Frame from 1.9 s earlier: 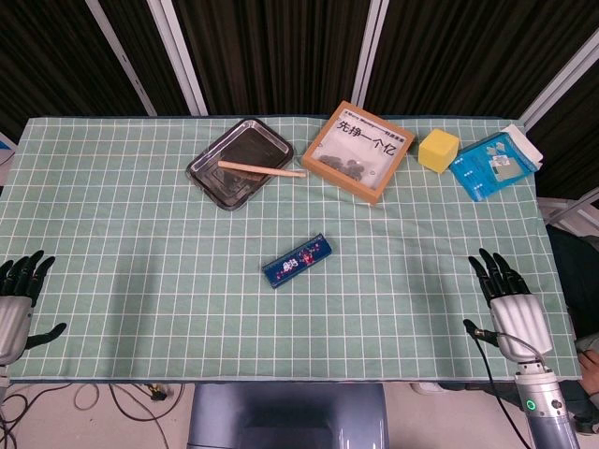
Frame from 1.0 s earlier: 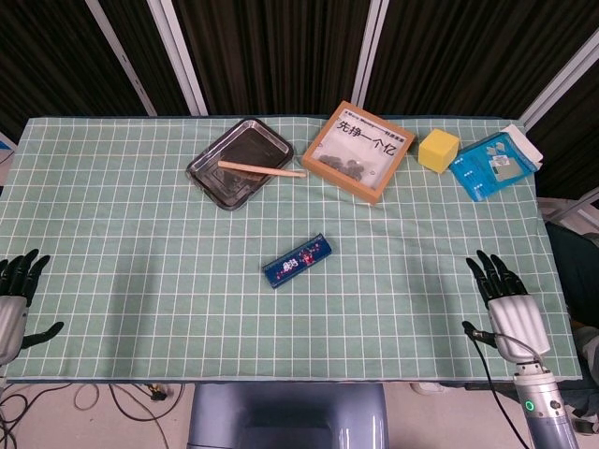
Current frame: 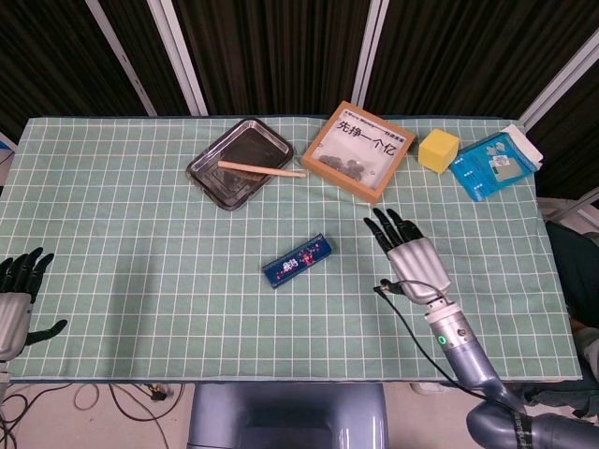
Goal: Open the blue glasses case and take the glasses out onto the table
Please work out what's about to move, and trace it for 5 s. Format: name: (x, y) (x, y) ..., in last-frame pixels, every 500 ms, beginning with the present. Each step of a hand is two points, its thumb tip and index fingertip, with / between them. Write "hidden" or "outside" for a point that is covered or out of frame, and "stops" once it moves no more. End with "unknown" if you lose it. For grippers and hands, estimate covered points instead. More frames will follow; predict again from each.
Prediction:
right robot hand: (383, 282)/(365, 219) (335, 283)/(311, 228) (311, 286)/(287, 235) (287, 280)/(264, 231) (275, 266)/(254, 214) (268, 270)/(249, 222) (265, 268)/(252, 227) (263, 265)/(248, 223) (265, 265)/(252, 225) (269, 265)/(259, 227) (273, 264)/(265, 227)

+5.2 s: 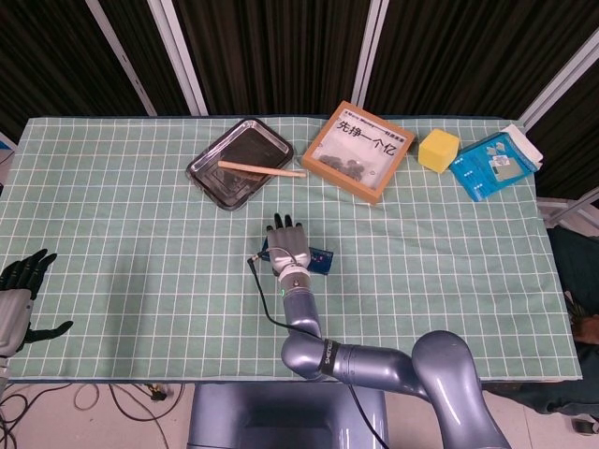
blue glasses case: (298, 257) (298, 257) (299, 254) (300, 250) (300, 243) (300, 238) (300, 238) (300, 238) (299, 239) (297, 249) (313, 257)
thin-framed glasses: hidden hidden hidden hidden (301, 248) (301, 248) (301, 248) (301, 248) (301, 249) (305, 256) (324, 254)
right robot hand: (275, 264)/(268, 226) (275, 264)/(268, 227) (275, 262)/(267, 229) (280, 254)/(273, 226) (297, 232)/(291, 204) (302, 226)/(294, 186) (288, 253)/(278, 210) (293, 265)/(283, 232) (293, 269)/(284, 246) (296, 281)/(291, 260) (321, 282)/(321, 262)

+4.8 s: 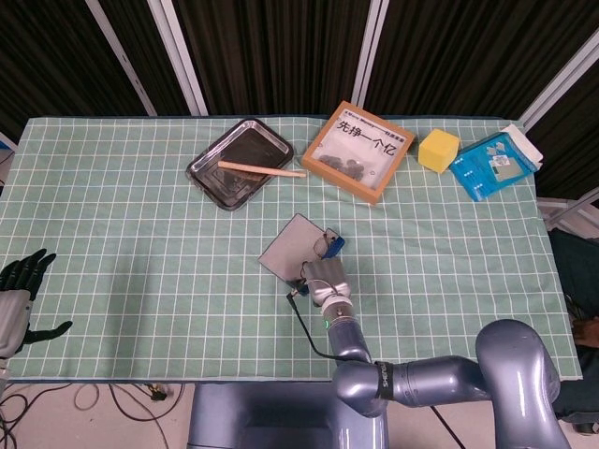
blue glasses case: (301, 254) (331, 261) (354, 263) (366, 258) stops
thin-framed glasses: (314, 255) (338, 252) (356, 249) (365, 245) stops
right robot hand: (304, 285)/(304, 265) (345, 277)/(346, 259) (376, 267)/(379, 250) (388, 254)/(394, 237) (388, 243)/(394, 226) (381, 234)/(387, 206) (389, 227)/(393, 196) (383, 239)/(387, 206) (379, 240)/(385, 207) stops

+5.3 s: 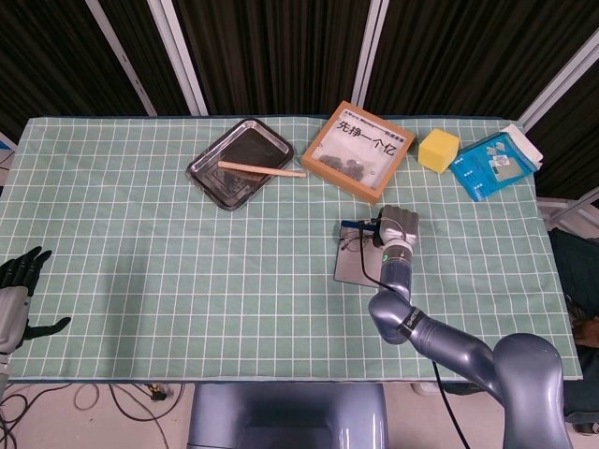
blue glasses case: (370, 254) (368, 253) (365, 249) (359, 243) (355, 240) (352, 237) (354, 239) (357, 239) stops
thin-framed glasses: (367, 241) (364, 240) (361, 236) (356, 230) (353, 228) (351, 225) (353, 229) (356, 231) (358, 234) (364, 256) (369, 281)
right robot hand: (375, 241)/(382, 210) (373, 240)/(380, 208) (369, 236)/(375, 208) (364, 231)/(364, 208) (361, 230)/(359, 206) (359, 229)/(358, 205) (360, 232)/(358, 206) (361, 233)/(360, 207) stops

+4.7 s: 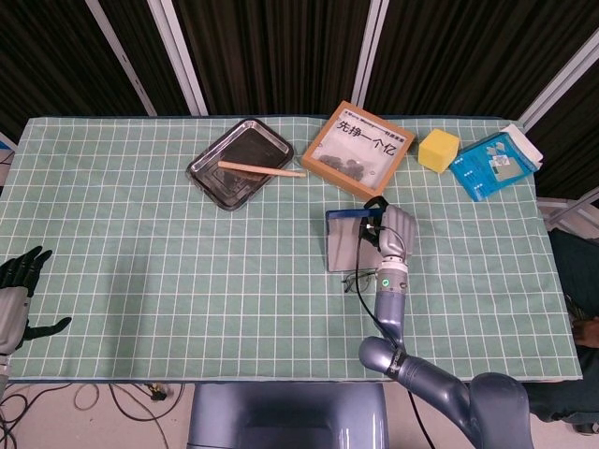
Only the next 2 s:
blue glasses case: (360, 239) (358, 234) (362, 215) (362, 223) (361, 227)
right robot hand: (364, 234)/(365, 207) (360, 228)/(362, 201) (366, 208)/(370, 183) (363, 212)/(376, 165) (361, 214)/(380, 154)

